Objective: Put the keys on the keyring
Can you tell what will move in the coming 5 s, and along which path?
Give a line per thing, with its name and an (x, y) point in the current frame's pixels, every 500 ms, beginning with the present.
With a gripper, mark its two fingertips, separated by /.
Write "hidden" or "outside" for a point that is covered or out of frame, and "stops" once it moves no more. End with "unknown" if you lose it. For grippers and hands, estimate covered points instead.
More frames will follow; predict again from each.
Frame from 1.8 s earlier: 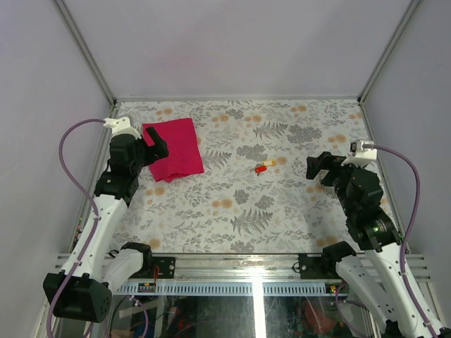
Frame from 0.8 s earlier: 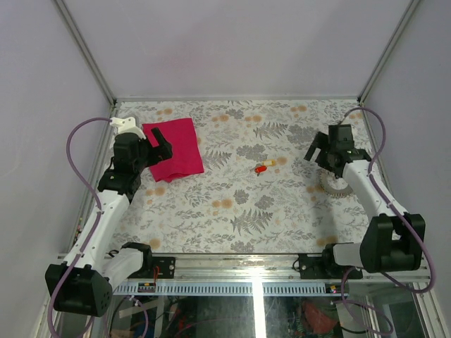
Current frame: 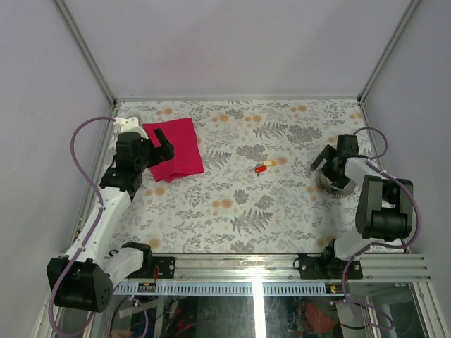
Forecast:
metal ring disc with keyrings: (336, 182) (333, 184) (316, 191) (299, 199) (291, 202) (289, 201) (287, 198) (285, 196) (284, 200) (282, 200) (280, 198)
robot's left gripper: (150, 153)/(172, 146) (150, 154)/(173, 146) (151, 154)/(174, 147) (153, 154)/(175, 147) (153, 154)/(175, 147) (153, 154)/(175, 147) (153, 154)/(175, 147) (153, 154)/(176, 147) (167, 154)/(187, 148) (214, 174)/(232, 172) (246, 179)/(262, 180)
robot's right gripper: (314, 171)/(332, 184) (307, 172)/(324, 183) (281, 189)/(297, 194) (267, 203)/(284, 201) (265, 202)/(281, 199) (262, 197)/(279, 196) (266, 193)/(276, 194) (268, 193)/(275, 193) (267, 195)/(274, 196) (265, 195)/(271, 195) (264, 195)/(270, 195)

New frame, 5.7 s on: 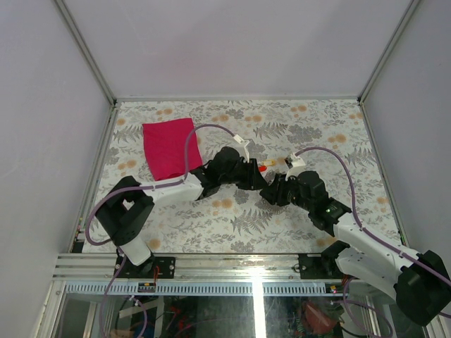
metal ring disc with keyrings: (277, 193) (277, 192) (265, 183) (248, 197) (243, 204) (243, 207) (241, 209) (241, 210) (246, 208) (241, 220) (236, 232)
key with blue tag: hidden hidden (268, 176) (255, 193) (252, 201) (253, 204) (251, 206) (250, 206) (252, 206) (248, 218) (244, 229)
key with black tag: hidden hidden (259, 176) (244, 193) (240, 200) (239, 202) (238, 204) (237, 205) (235, 205) (242, 205) (249, 205)
robot's left gripper: (263, 183)/(267, 184) (265, 183)/(266, 183) (255, 177)/(256, 177) (241, 189)/(241, 189) (235, 195)/(235, 196) (236, 197)/(236, 198) (234, 199)/(234, 200) (233, 199)/(233, 200) (233, 187)/(234, 194) (226, 175)/(230, 191) (229, 178)/(236, 193)
robot's right gripper: (261, 192)/(266, 191) (262, 193)/(267, 191) (265, 181)/(278, 171) (268, 190)/(276, 173) (262, 202)/(266, 188) (260, 202)/(262, 191) (256, 202)/(257, 197) (255, 203)/(255, 198) (255, 200)/(255, 194) (257, 194)/(257, 191) (258, 180)/(258, 180)

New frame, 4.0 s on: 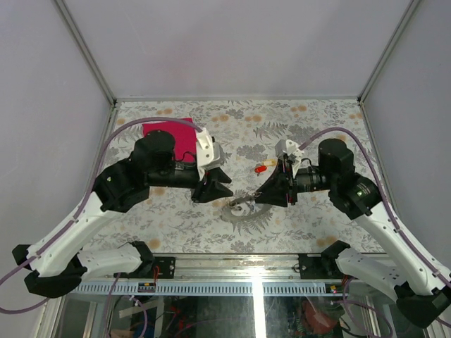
metal ring disc with keyrings: (247, 208) (241, 221) (236, 232) stops
key with blue tag: (252, 206) (247, 218) (244, 229) stops
key with black tag: (235, 205) (242, 205) (249, 205) stops
robot's left gripper: (233, 185)/(234, 194) (226, 175)/(230, 191) (229, 177)/(237, 191) (216, 172)/(231, 180) (197, 165)/(214, 168) (196, 166)/(213, 170) stops
robot's right gripper: (255, 199)/(255, 194) (257, 193)/(257, 191) (259, 178)/(259, 178) (257, 189)/(263, 185) (235, 208)/(238, 206) (227, 209)/(231, 207) (226, 210)/(230, 208) (226, 210)/(229, 209) (231, 205)/(236, 203) (240, 206)/(242, 205) (238, 206)/(240, 205)

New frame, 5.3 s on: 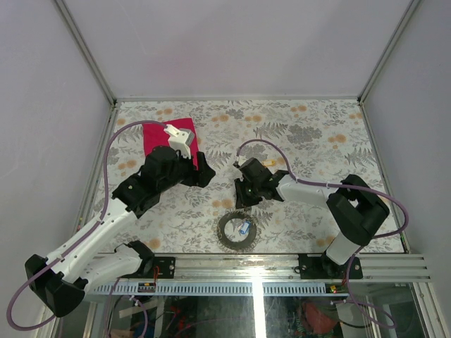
metal ring disc with keyrings: (237, 230) (236, 230) (235, 230) (234, 226) (229, 206) (235, 200) (242, 198) (239, 196) (233, 196) (234, 199) (236, 195)
key with blue tag: (245, 228) (244, 228) (243, 227) (243, 224) hidden hidden hidden hidden (250, 188) (251, 189) hidden
key with black tag: (247, 207) hidden hidden hidden hidden (231, 187) (228, 188) hidden hidden hidden hidden
robot's left gripper: (198, 168)/(215, 172) (199, 168)/(215, 172) (199, 168)/(216, 172) (199, 168)/(216, 172) (206, 164)/(220, 173) (210, 156)/(222, 167) (225, 161)/(234, 171) (228, 164)/(234, 172) (227, 167)/(233, 175) (232, 172)/(236, 181) (235, 178)/(237, 185)
robot's right gripper: (237, 207)/(240, 206) (237, 209)/(240, 209) (236, 209)/(237, 209) (236, 208)/(236, 208) (235, 192)/(235, 192) (240, 181)/(240, 181) (241, 177)/(241, 177) stops

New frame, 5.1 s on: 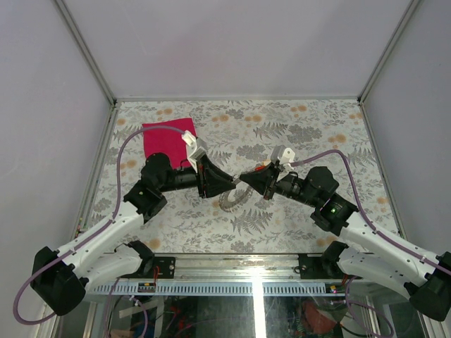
metal ring disc with keyrings: (236, 193) (236, 192) (228, 187) (222, 191) (217, 202) (222, 205) (229, 204) stops
key with blue tag: hidden hidden (246, 181) (242, 188) (240, 208) (237, 217) (254, 220) stops
key with black tag: hidden hidden (243, 180) (240, 184) (238, 203) (236, 212) (254, 211) stops
robot's left gripper: (235, 180)/(236, 185) (235, 180)/(237, 183) (231, 175)/(232, 179) (225, 178)/(226, 183) (223, 189)/(223, 194) (222, 192)/(222, 192) (224, 188)/(224, 190) (220, 177)/(224, 181) (208, 169)/(216, 171) stops
robot's right gripper: (240, 176)/(240, 176) (241, 176)/(241, 176) (246, 170)/(250, 165) (247, 165)/(252, 160) (237, 173)/(245, 170) (231, 182)/(236, 180) (249, 178)/(258, 176) (253, 185)/(260, 185) (246, 188)/(253, 189) (242, 187)/(247, 188) (242, 189)/(246, 189)

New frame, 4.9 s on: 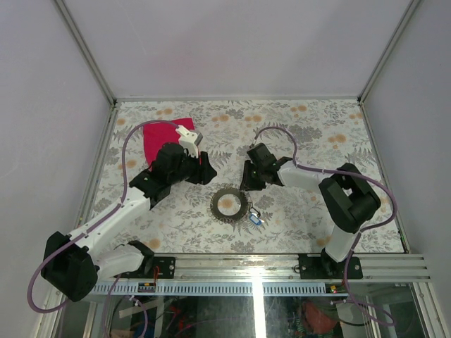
metal ring disc with keyrings: (229, 204) (234, 200) (239, 195) (244, 190) (241, 187) (240, 183) (241, 190) (242, 193) (238, 193) (237, 193) (241, 195)
key with blue tag: (255, 220) (248, 207) (241, 194) (233, 181) (235, 173) (223, 177) (231, 177) (230, 178) hidden hidden (228, 183)
key with black tag: (254, 211) (248, 200) (242, 188) (236, 177) (234, 171) (224, 172) (230, 173) hidden hidden hidden hidden
robot's left gripper: (207, 170)/(216, 172) (207, 169)/(217, 172) (203, 151)/(215, 157) (212, 149)/(220, 160) (218, 156)/(223, 167) (220, 159)/(224, 170) (228, 165)/(230, 174) (232, 168)/(234, 175) stops
robot's right gripper: (241, 188)/(246, 189) (243, 190)/(243, 190) (239, 171)/(239, 171) (242, 165)/(242, 165) (240, 172)/(240, 172) (238, 170)/(238, 170) (236, 172)/(236, 172) stops

